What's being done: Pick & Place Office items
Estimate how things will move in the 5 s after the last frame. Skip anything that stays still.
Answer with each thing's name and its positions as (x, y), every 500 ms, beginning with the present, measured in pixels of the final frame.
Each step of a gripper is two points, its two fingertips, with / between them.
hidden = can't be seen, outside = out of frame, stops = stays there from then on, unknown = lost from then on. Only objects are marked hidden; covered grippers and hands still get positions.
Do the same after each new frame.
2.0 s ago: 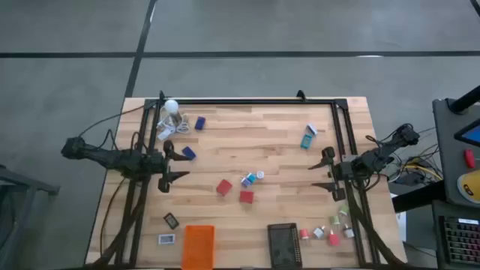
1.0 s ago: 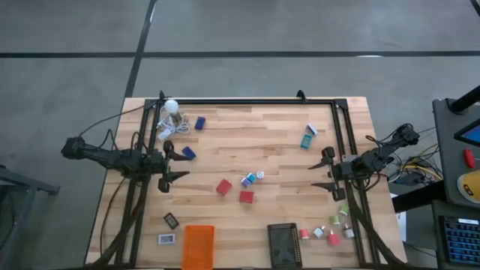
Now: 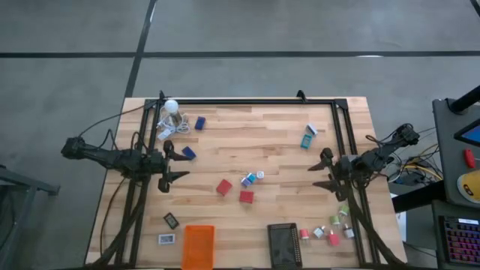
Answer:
robot's right gripper: (313, 183)/(308, 170) (317, 163)/(315, 151) (322, 147)/(320, 137) (327, 119)/(334, 113) (326, 115)/(336, 111) (312, 127)/(321, 122) (283, 162)/(289, 153) (276, 171)/(281, 161) (271, 177)/(276, 167) (264, 177)/(266, 167) (259, 179)/(260, 169)

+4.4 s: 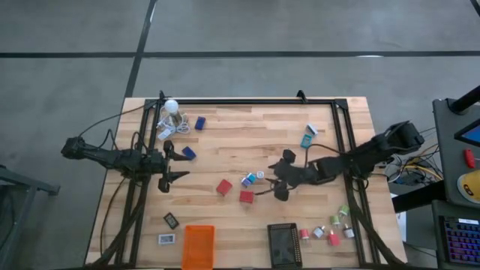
pink nail polish bottle: (260, 175) (260, 175) (260, 175) (260, 175) (260, 175) (272, 185) (284, 196) (285, 210) (280, 227) (278, 236) (279, 236)
robot's right gripper: (265, 178)/(267, 167) (259, 179)/(260, 169) (258, 180)/(259, 170) (257, 179)/(258, 170) (257, 178)/(258, 172) (264, 178)/(265, 171) (283, 197)/(283, 190) (284, 226)/(286, 219) (278, 235)/(280, 229) (277, 243)/(280, 237) (278, 241)/(282, 235)

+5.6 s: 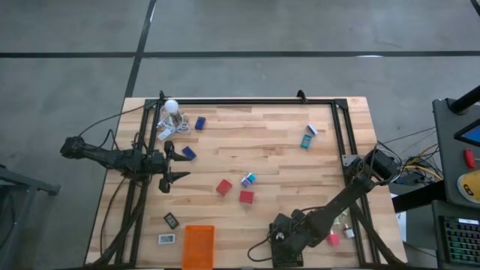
robot's right gripper: (277, 242)/(282, 233) (277, 242)/(282, 233) (278, 242)/(283, 232) (274, 230)/(279, 221) (264, 208)/(270, 200) (255, 186)/(261, 177) (248, 173)/(254, 165) (249, 175)/(255, 167) (249, 177)/(254, 170) (247, 180)/(253, 173) (245, 179)/(251, 172)

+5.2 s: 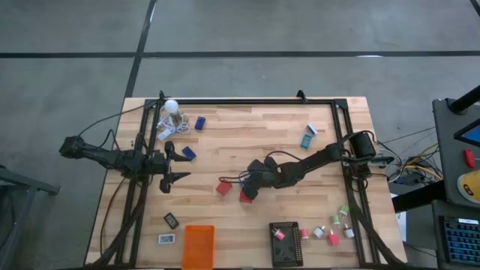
teal nail polish bottle: (249, 178) hidden hidden hidden hidden (256, 187) (270, 202) (284, 217) (289, 227) (288, 231) hidden
robot's right gripper: (245, 179)/(251, 173) (247, 179)/(251, 174) (247, 180)/(251, 175) (246, 180)/(250, 176) (246, 178)/(250, 173) (253, 187)/(256, 180) (267, 208)/(269, 200) (281, 227)/(283, 220) (287, 234)/(291, 229) (283, 242)/(286, 237) (285, 239)/(288, 234)

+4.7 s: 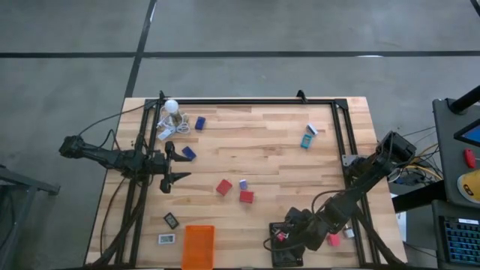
pink nail polish bottle: (279, 235) (280, 231) hidden (283, 226) hidden hidden hidden hidden hidden hidden hidden
black tray: (286, 245) (288, 241) (291, 237) (292, 235) stops
robot's right gripper: (284, 242)/(287, 237) (283, 234)/(287, 228) (283, 229)/(286, 224) (284, 228)/(287, 223) (283, 229)/(286, 224) (281, 227)/(286, 222) (280, 228)/(287, 221) (279, 229)/(286, 221) (279, 228)/(286, 219) (272, 208)/(278, 198) (260, 185)/(269, 178)

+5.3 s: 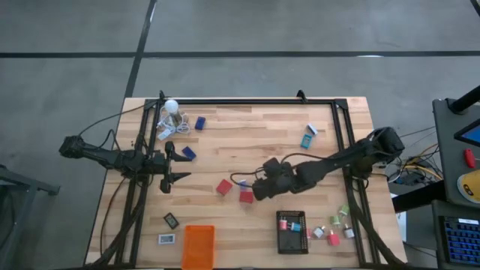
robot's right gripper: (254, 182)/(263, 176) (241, 185)/(250, 178) (237, 186)/(247, 179) (238, 187)/(247, 180) (239, 186)/(247, 180) (240, 185)/(246, 181) (241, 185)/(246, 182) (242, 183)/(247, 178) (252, 180)/(257, 175) (275, 209)/(279, 203) (291, 230)/(296, 224)

